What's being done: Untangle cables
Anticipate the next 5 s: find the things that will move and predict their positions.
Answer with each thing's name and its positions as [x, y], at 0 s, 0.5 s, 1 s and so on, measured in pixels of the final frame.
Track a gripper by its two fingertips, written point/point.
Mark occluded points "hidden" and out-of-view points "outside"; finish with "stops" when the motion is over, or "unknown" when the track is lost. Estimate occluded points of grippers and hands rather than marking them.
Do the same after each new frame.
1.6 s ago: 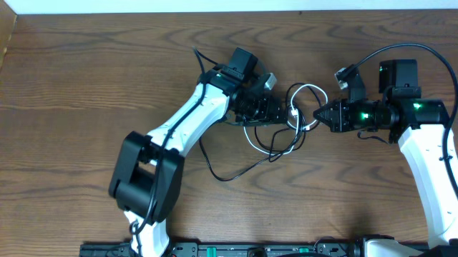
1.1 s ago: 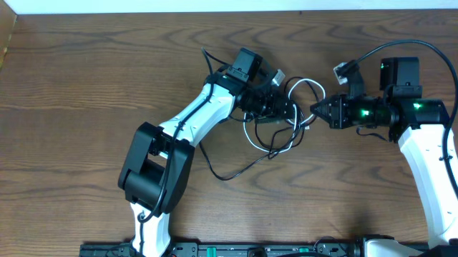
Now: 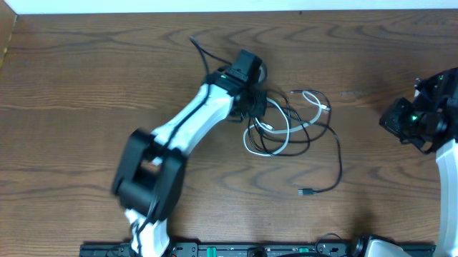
long black cable: [292, 136] [289, 133] [287, 131] [284, 128] [283, 128] [267, 124] [259, 124] [259, 124] [253, 113] [261, 112] [264, 110]
short black cable: [288, 126] [289, 122] [291, 118] [293, 114] [293, 120] [285, 126] [285, 126] [285, 126] [286, 116] [304, 96] [312, 98]
white cable: [283, 125] [283, 120] [283, 115] [283, 111] [255, 141] [252, 133] [253, 134] [253, 134] [260, 131] [290, 125] [293, 123]
robot's left gripper: [258, 109]/[260, 109] [268, 72]/[270, 72] [279, 60]/[280, 60] [273, 93]/[290, 100] [264, 97]/[283, 106] [240, 74]/[257, 80] [230, 53]/[233, 55] [220, 74]/[241, 78] [225, 78]/[245, 80] stops
robot's right gripper: [382, 117]/[382, 117] [344, 102]/[357, 103] [340, 101]/[353, 100] [343, 102]/[361, 103] [325, 102]/[345, 101] [299, 109]/[319, 107] [295, 106]/[314, 104] [276, 105]/[290, 110] [282, 81]/[282, 81] [309, 53]/[309, 53] [341, 39]/[341, 39]

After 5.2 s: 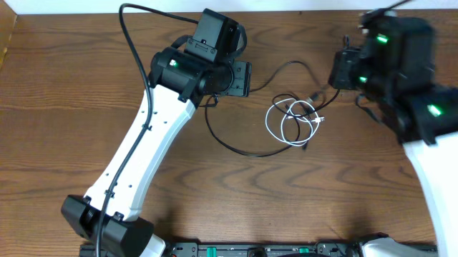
long black cable: [266, 109] [272, 109] [278, 109] stops
short black cable: [315, 99] [355, 83] [390, 71] [407, 67] [424, 64] [429, 64] [434, 64] [438, 66] [440, 70] [442, 74] [442, 74]
robot's left gripper: [224, 78]/[248, 80] [225, 79]/[248, 81] [225, 79]/[248, 81] [224, 82]/[247, 85] [225, 80]/[248, 83] [225, 79]/[248, 81] [225, 79]/[248, 82] [225, 79]/[248, 82] [220, 82]/[244, 85] [190, 86]/[213, 83] [188, 86]/[210, 83]
robot's right gripper: [337, 56]/[337, 56] [381, 28]/[381, 28] outside outside outside outside [452, 43]/outside [439, 46]/outside [421, 31]/[454, 47] [316, 78]/[340, 80] [293, 112]/[297, 112]

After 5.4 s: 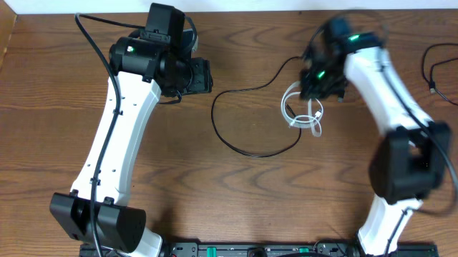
long black cable: [276, 107] [276, 107] [276, 107] [276, 107] [276, 107] [276, 107] [276, 107] [276, 107] [278, 106] [282, 105] [285, 103]
white cable: [302, 110] [419, 64] [448, 122] [445, 132] [446, 138] [446, 138] [446, 138] [446, 138] [446, 138] hidden hidden
robot's left gripper: [188, 86]/[211, 83] [188, 86]/[211, 83] [188, 86]/[211, 83] [188, 86]/[211, 83] [188, 85]/[211, 83] [187, 84]/[209, 84] [206, 94]/[222, 99] [214, 100]/[227, 104] [215, 101]/[229, 105] [227, 115]/[231, 115] [237, 108]/[238, 108]
robot's right gripper: [306, 91]/[306, 91] outside outside outside [441, 68]/outside [332, 83]/[352, 88] [335, 89]/[354, 95] [335, 91]/[354, 96] [335, 92]/[354, 97] [335, 92]/[354, 98] [323, 86]/[336, 89]

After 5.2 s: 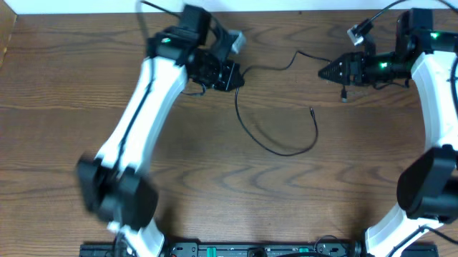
long black cable: [287, 102] [272, 102] [259, 103] [257, 102] [248, 99] [301, 71] hidden [427, 122] [400, 134] [394, 136] [394, 136]
white cable: hidden hidden [446, 137] [446, 137] [446, 137] [446, 137] [446, 137] [445, 144] [441, 150] stops
robot's left gripper: [242, 81]/[243, 81] [245, 69]/[246, 69] [239, 66]/[240, 66] [238, 65]/[239, 66] [242, 69]/[244, 70] [232, 69]/[246, 75] [232, 69]/[246, 75] [232, 69]/[247, 76] [231, 69]/[247, 76] [222, 67]/[256, 81] [222, 67]/[256, 81]
robot's right gripper: [319, 73]/[329, 74] [292, 53]/[298, 56] [275, 48]/[285, 65] [242, 44]/[252, 66] [236, 54]/[236, 54] [313, 15]/[313, 15] outside outside outside [392, 56]/[427, 64] [379, 85]/[423, 83]

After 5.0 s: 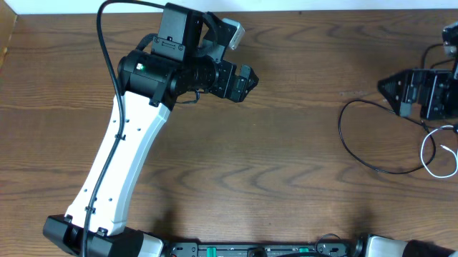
robot's left gripper: [222, 67]/[256, 81] [222, 67]/[256, 81] [222, 67]/[255, 82] [222, 67]/[255, 82] [222, 67]/[255, 82] [222, 67]/[255, 82] [219, 70]/[253, 84] [193, 66]/[230, 79] [137, 94]/[179, 103] [138, 128]/[178, 135] [140, 143]/[177, 147]
robot's right gripper: [379, 85]/[423, 83] [412, 81]/outside [375, 87]/[435, 73] [335, 130]/[380, 117] [325, 147]/[365, 136] [323, 150]/[362, 140] stops

